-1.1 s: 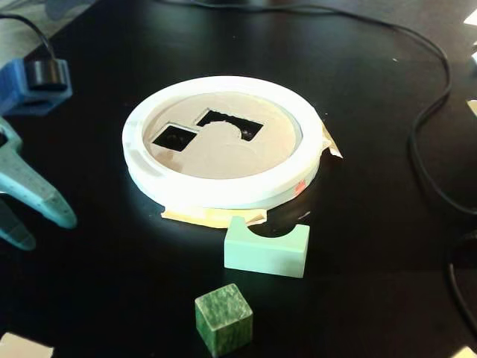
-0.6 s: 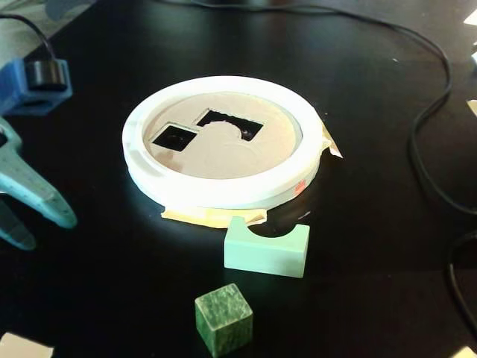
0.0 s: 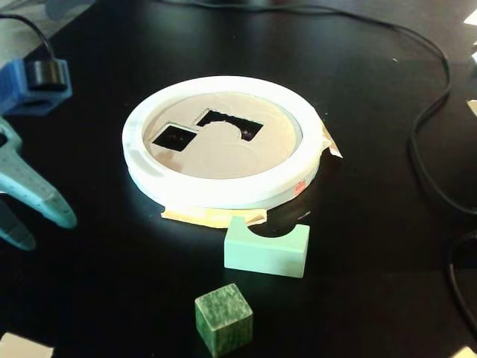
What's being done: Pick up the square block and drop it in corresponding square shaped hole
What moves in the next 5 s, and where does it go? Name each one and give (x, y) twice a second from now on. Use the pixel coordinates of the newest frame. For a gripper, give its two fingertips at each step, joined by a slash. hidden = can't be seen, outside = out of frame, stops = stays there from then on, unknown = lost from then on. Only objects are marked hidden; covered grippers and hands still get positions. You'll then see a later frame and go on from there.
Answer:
dark green cube: (224, 319) (224, 319) (224, 319) (224, 319) (224, 319) (224, 319) (224, 319) (217, 310) (212, 277) (215, 171) (198, 62)
gripper: (29, 238)/(88, 225) (29, 238)/(88, 225) (46, 220)/(93, 183) (46, 150)/(62, 99) (171, 176)/(235, 218) (195, 268)/outside (194, 273)/outside (193, 282)/(235, 355) (193, 285)/(215, 324) (183, 179)/(208, 206) (191, 47)/(229, 52)

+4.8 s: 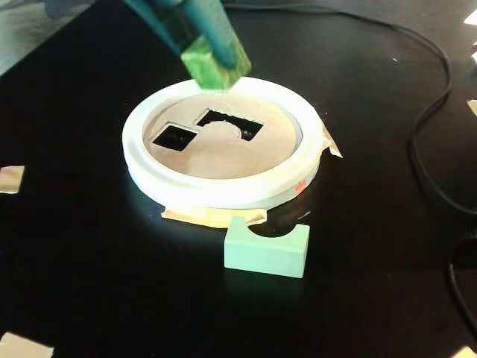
dark green cube: (215, 60) (171, 65) (186, 101) (185, 124) (181, 128) (178, 131) (174, 135) stops
gripper: (197, 73)/(232, 81) (153, 66)/(189, 76) (167, 99)/(203, 108) (166, 123)/(201, 134) (139, 129)/(173, 143) (136, 121)/(217, 155) (132, 110)/(235, 150) (88, 75)/(208, 98) outside outside/(31, 230) outside/(33, 270)

